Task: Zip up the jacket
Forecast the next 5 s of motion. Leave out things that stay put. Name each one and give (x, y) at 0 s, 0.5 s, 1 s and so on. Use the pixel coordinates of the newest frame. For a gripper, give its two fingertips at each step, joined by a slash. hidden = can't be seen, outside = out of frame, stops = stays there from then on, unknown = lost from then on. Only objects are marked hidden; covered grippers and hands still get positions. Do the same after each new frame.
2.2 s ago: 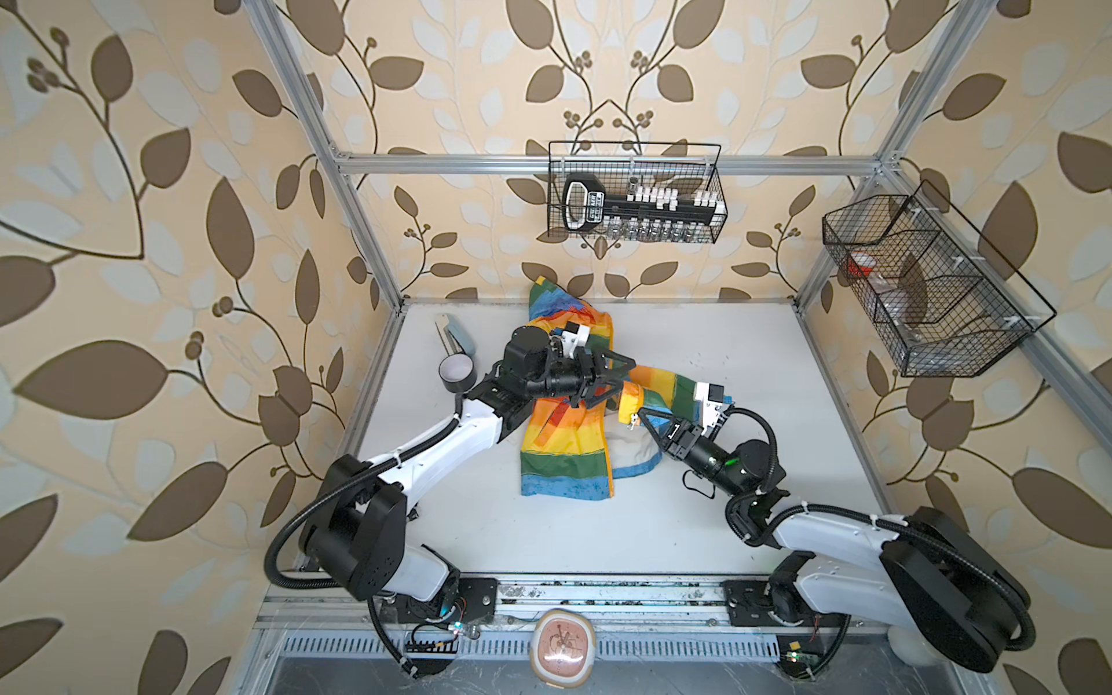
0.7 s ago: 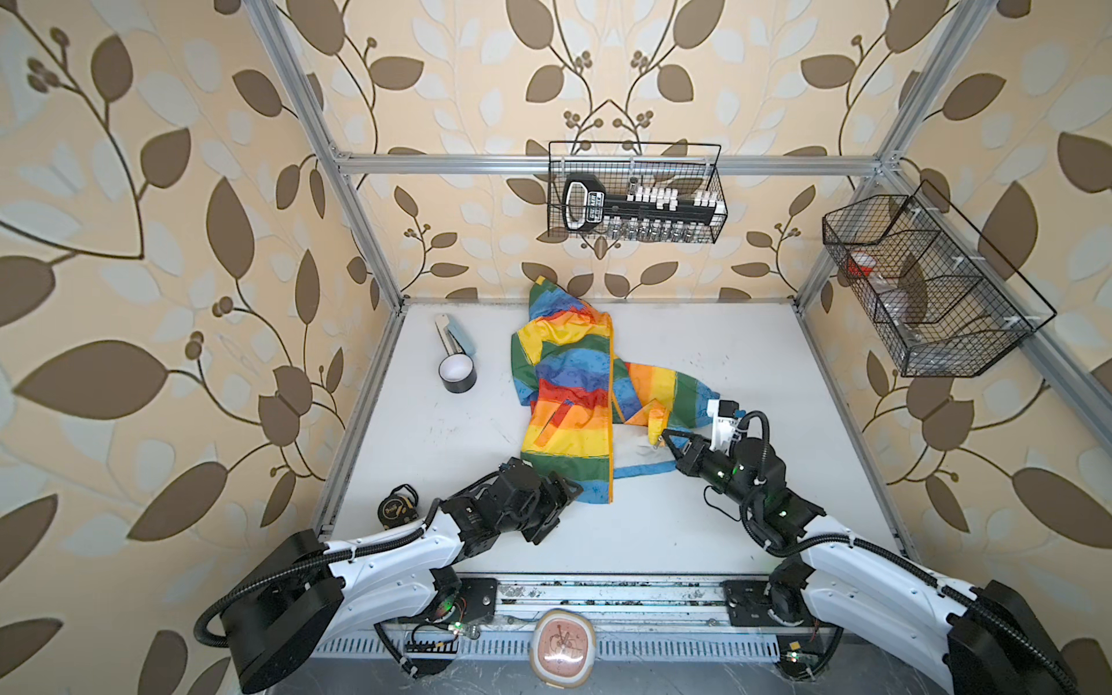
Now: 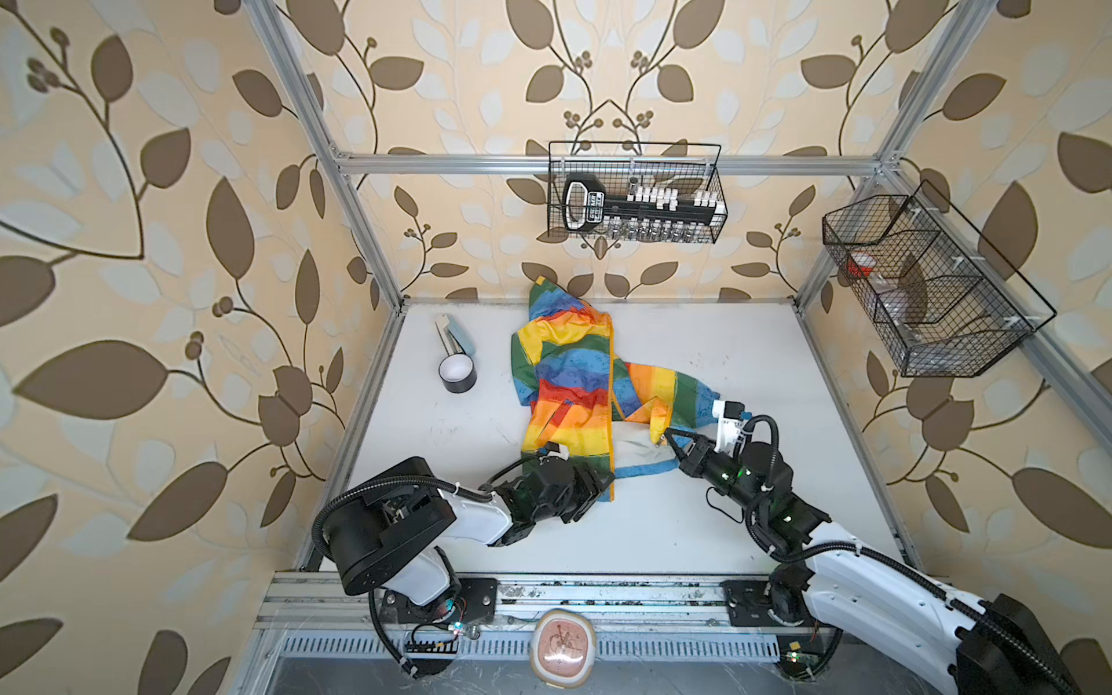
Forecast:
robot's left gripper: (598, 495)/(613, 477) (610, 488)/(617, 480) (613, 487)/(619, 481) (612, 487)/(620, 477) (604, 490)/(613, 479) (611, 487)/(616, 481) (610, 488)/(615, 482) (607, 489)/(613, 482) (609, 488)/(611, 487) (607, 473)/(607, 472) (576, 402)/(577, 402)

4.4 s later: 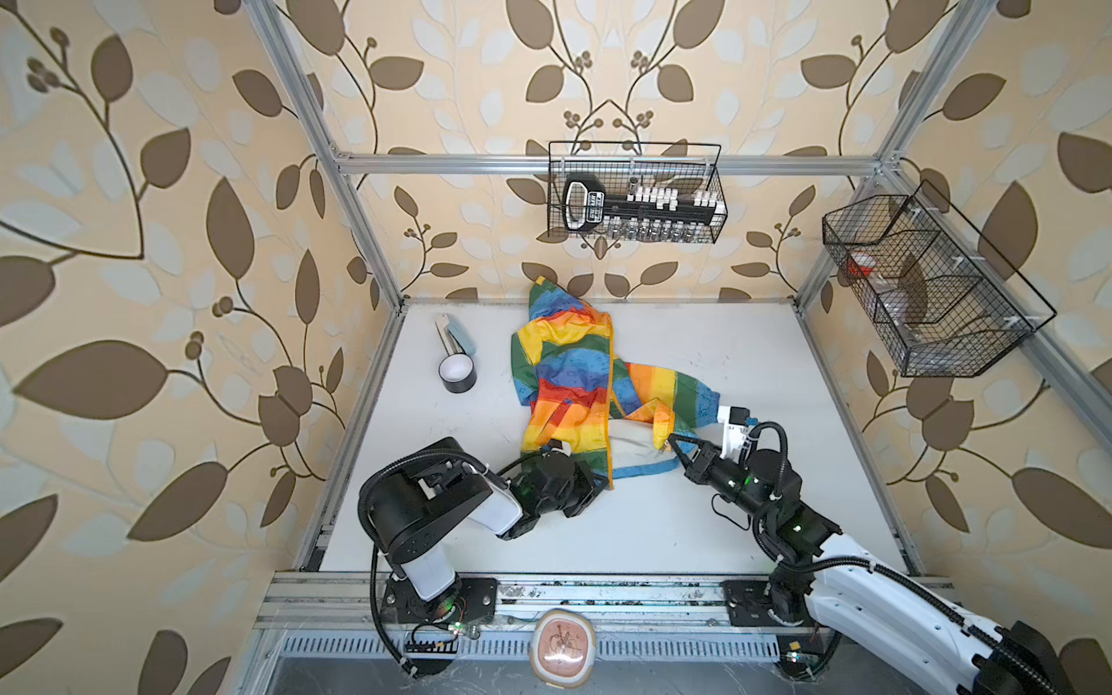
robot's left gripper: (606, 481)/(606, 480) (587, 408)/(588, 407) (579, 398)/(580, 398) (585, 369)/(586, 369) (613, 354)/(614, 354) (618, 350)/(618, 350) (617, 356)/(618, 356) stops
robot's right gripper: (671, 437)/(671, 437) (667, 435)/(668, 435) (657, 429)/(658, 429) (643, 402)/(644, 402) (637, 377)/(637, 377) stops

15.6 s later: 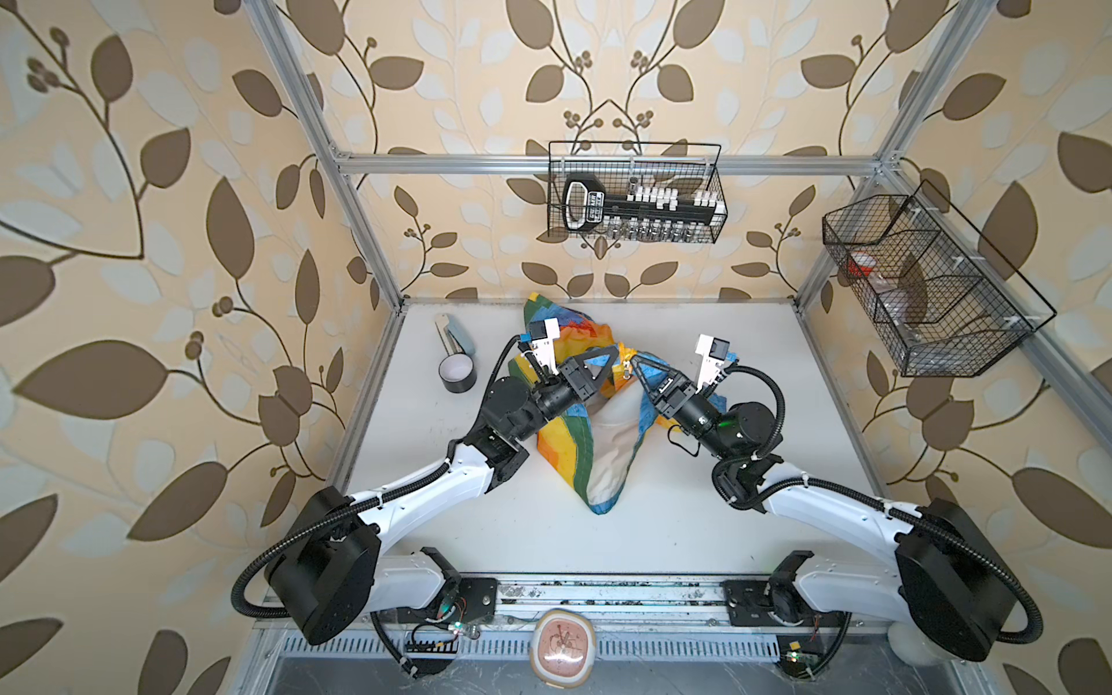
rainbow striped jacket: (596, 394) (596, 394) (596, 396) (597, 396) (599, 403) (601, 414) stops
robot's left gripper: (617, 351)/(617, 351) (619, 354)/(619, 354) (618, 359)/(618, 359) (616, 364)/(617, 364) (616, 364)/(617, 364) (623, 442)/(624, 442) (631, 452)/(632, 452) stops
robot's right gripper: (633, 358)/(633, 358) (632, 358)/(632, 358) (633, 357)/(633, 357) (637, 360)/(637, 360) (640, 373)/(640, 373) (658, 484)/(659, 484) (664, 492)/(665, 492) (659, 499)/(663, 502) (656, 503)/(660, 504) (649, 507)/(654, 509) (645, 507)/(645, 507)

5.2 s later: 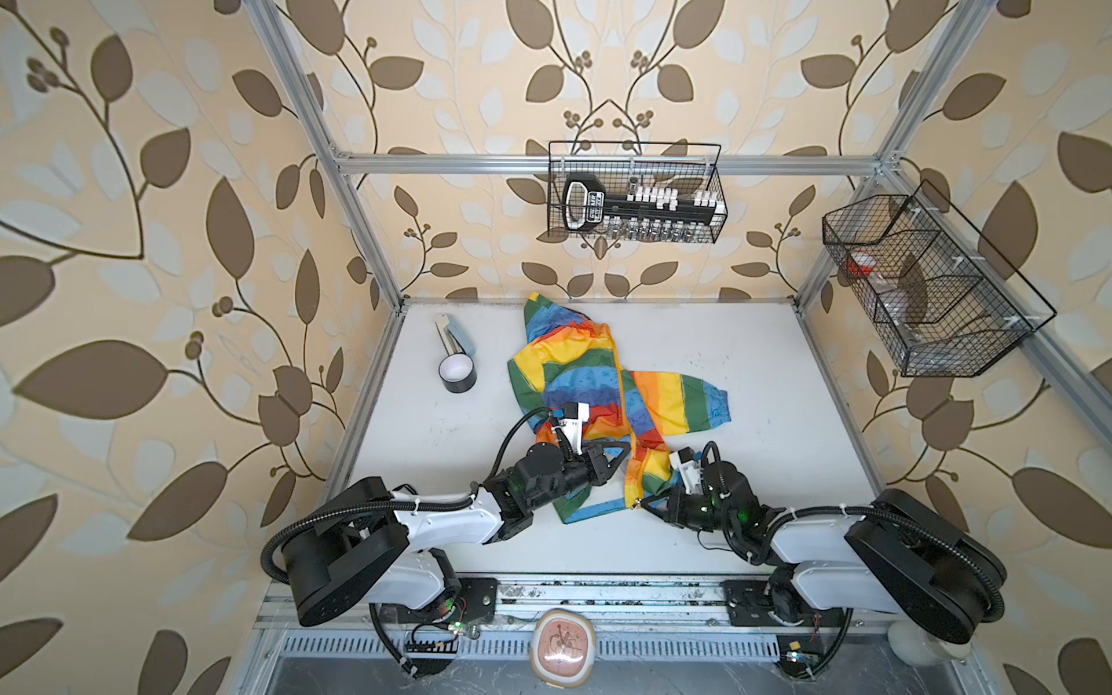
robot's left gripper: (629, 447)/(629, 447) (615, 427)/(616, 427) (616, 395)/(617, 395) (602, 376)/(603, 376) (612, 361)/(613, 361) (625, 350)/(625, 350) stops
robot's right gripper: (643, 504)/(643, 504) (636, 475)/(637, 475) (649, 418)/(650, 418) (639, 384)/(639, 384) (638, 370)/(638, 370) stops

